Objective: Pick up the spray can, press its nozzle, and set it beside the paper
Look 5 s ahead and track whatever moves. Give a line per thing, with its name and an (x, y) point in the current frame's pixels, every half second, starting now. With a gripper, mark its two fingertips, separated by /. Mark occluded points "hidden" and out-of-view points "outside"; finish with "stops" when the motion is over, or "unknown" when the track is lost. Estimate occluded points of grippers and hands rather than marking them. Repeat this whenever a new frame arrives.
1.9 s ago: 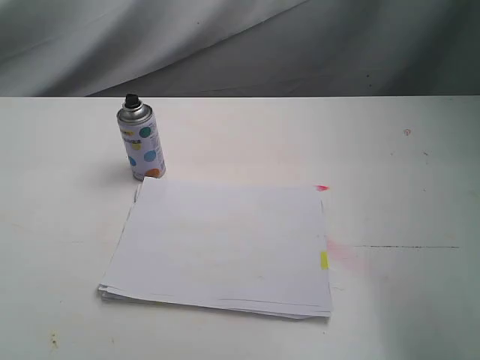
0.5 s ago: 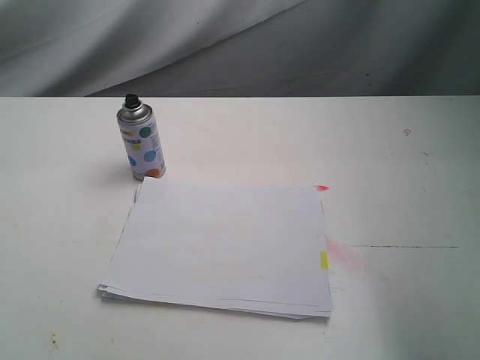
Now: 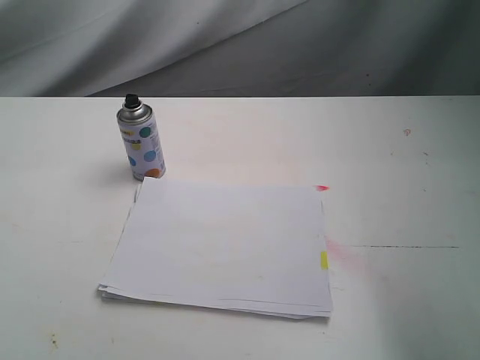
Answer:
robot's left gripper: outside (6, 133)/(6, 133) (86, 158)/(86, 158) (132, 169)/(132, 169) (150, 155)/(154, 156) (125, 150)/(179, 160) (116, 152)/(171, 160) (122, 155)/(174, 161) (115, 141)/(166, 145) (124, 131)/(173, 137) (129, 128)/(163, 131)

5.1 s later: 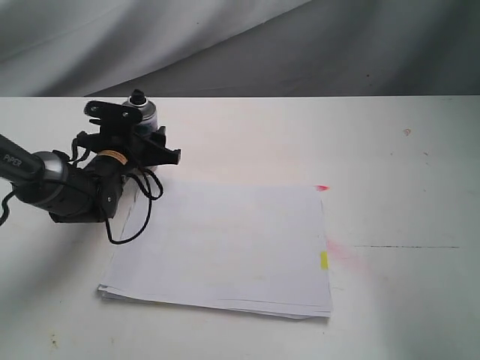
spray can with colored dots: (144, 135) (133, 89) hidden hidden hidden hidden hidden (157, 178) stops
robot's left gripper: (130, 126)/(164, 131) (122, 67)/(159, 85) (181, 72)/(215, 102) (189, 92)/(220, 124) (185, 141)/(205, 179) (184, 141)/(201, 180) (168, 175)/(181, 216) (159, 163)/(174, 203) stops
robot's right gripper: outside outside outside outside outside outside outside outside outside outside (398, 8)/(398, 8)

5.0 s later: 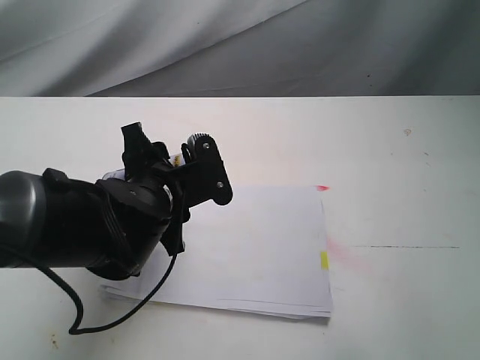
spray can with colored dots: (157, 178) (157, 178) (157, 178) (157, 178) (157, 178) (152, 178) (150, 178) stops
robot's left gripper: (160, 162)/(175, 202) (160, 162)/(175, 202) (160, 162)/(175, 202) (160, 162)/(175, 202) (160, 162)/(175, 202) (155, 162)/(170, 202) (152, 163)/(168, 203) (152, 163)/(167, 203) (152, 163)/(167, 203) (152, 163)/(167, 203) (147, 163)/(163, 202)
robot's right gripper: outside (282, 106)/(282, 106) (256, 143)/(256, 143) (234, 158)/(234, 158) (229, 159)/(229, 159) (211, 167)/(211, 167) (209, 168)/(209, 168) (208, 166)/(208, 166) (208, 163)/(208, 163) (207, 162)/(207, 162) (200, 163)/(200, 163)

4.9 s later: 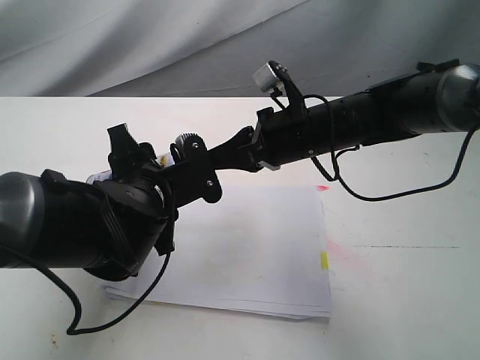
spray can with colored dots: (145, 178) (151, 177) hidden (65, 49) (95, 73) (114, 92) (128, 109) (143, 126) (146, 133) (148, 138) (148, 138)
robot's left gripper: (147, 162)/(163, 202) (151, 161)/(168, 200) (150, 155)/(173, 191) (71, 56)/(120, 66) (97, 62)/(136, 68) (120, 72)/(155, 76) (140, 111)/(171, 117) (141, 116)/(171, 121) (145, 127)/(174, 132) (145, 128)/(174, 133) (142, 111)/(173, 116)
robot's right gripper: (200, 163)/(200, 163) (250, 140)/(250, 140) (256, 131)/(256, 131) (304, 61)/(304, 61) (356, 40)/(356, 40) (367, 53)/(367, 53) (367, 49)/(367, 49) (372, 44)/(372, 44) (373, 36)/(373, 36) stops

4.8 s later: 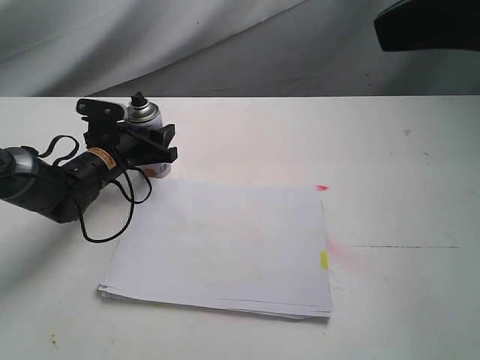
robot's left gripper: (144, 122)/(174, 128) (132, 76)/(166, 82) outside outside outside outside stops
robot's right gripper: (374, 36)/(374, 36) (374, 36)/(374, 36) (390, 9)/(390, 9) outside (478, 161)/(478, 161) (462, 196)/(462, 196) outside outside outside outside outside

